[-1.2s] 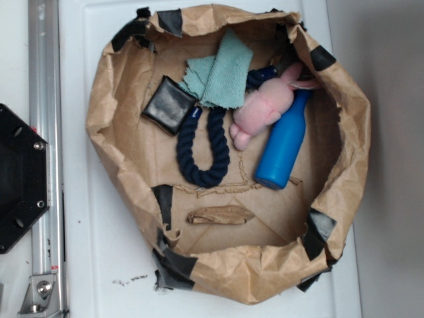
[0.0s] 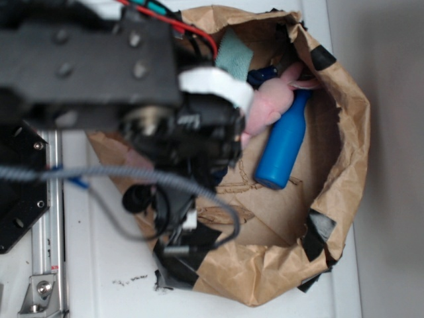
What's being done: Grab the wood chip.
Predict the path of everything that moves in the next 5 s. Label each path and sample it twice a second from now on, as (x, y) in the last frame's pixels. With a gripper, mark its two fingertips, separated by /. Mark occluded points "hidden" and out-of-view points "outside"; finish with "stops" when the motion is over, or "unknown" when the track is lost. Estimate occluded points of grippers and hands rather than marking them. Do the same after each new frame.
navy blue rope: (211, 135) (211, 135) (211, 135) (211, 135) (211, 135) (211, 135) (207, 131) (204, 129) stops
black robot gripper: (185, 136)/(178, 225) (200, 148)/(193, 230) (215, 161)/(209, 235) (226, 177)/(220, 238) (244, 184)/(238, 239) (258, 186)/(251, 240) (220, 185)/(212, 241) (208, 195)/(200, 237) (204, 203)/(198, 231) (193, 197)/(189, 219) (187, 193)/(184, 212)

